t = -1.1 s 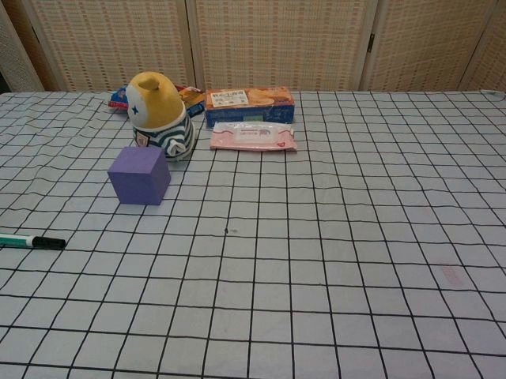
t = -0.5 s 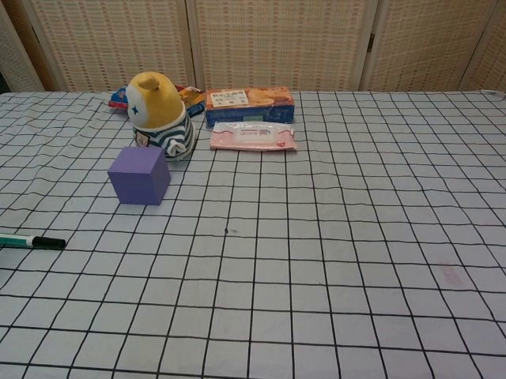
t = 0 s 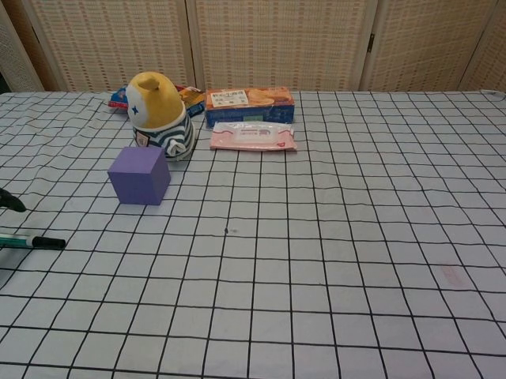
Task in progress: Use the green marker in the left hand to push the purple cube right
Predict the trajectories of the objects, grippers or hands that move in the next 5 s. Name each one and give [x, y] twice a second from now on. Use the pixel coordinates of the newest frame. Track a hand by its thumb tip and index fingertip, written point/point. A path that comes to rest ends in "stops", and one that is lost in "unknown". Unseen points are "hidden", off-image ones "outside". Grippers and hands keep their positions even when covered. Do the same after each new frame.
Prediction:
green marker with black cap: [20, 241] [20, 241] [18, 241] [13, 236] [13, 197] [34, 176] [48, 171] [68, 169] [92, 165] [125, 172] [152, 180]
purple cube: [140, 175] [140, 175] [140, 175] [140, 175] [140, 175] [140, 175] [140, 175] [141, 175] [150, 178] [184, 186] [212, 194]
silver five-fingered robot hand: [0, 242]/[24, 210] [0, 246]/[20, 223] [0, 245]/[10, 233] [0, 238]/[5, 227] [0, 202]/[1, 191] [16, 182]/[24, 170] [30, 175]/[40, 165] [49, 172]/[60, 163] [74, 167]/[85, 158] [107, 174]/[117, 165] [132, 181]/[142, 172]

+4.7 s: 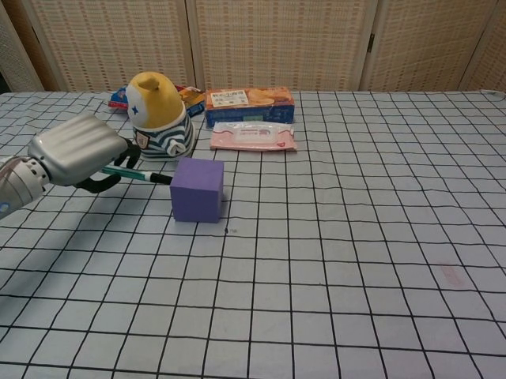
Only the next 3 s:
green marker with black cap: [137, 174] [162, 184] [196, 192] [236, 201] [252, 197] [168, 190] [82, 196]
purple cube: [198, 189] [221, 196] [255, 204] [295, 212] [322, 218] [330, 220] [330, 220]
silver five-fingered robot hand: [119, 177]/[129, 167] [142, 184]/[151, 175] [171, 191]/[180, 182] [207, 198]/[217, 189] [223, 196]/[233, 186] [143, 191]/[153, 180] [61, 200]/[71, 190]

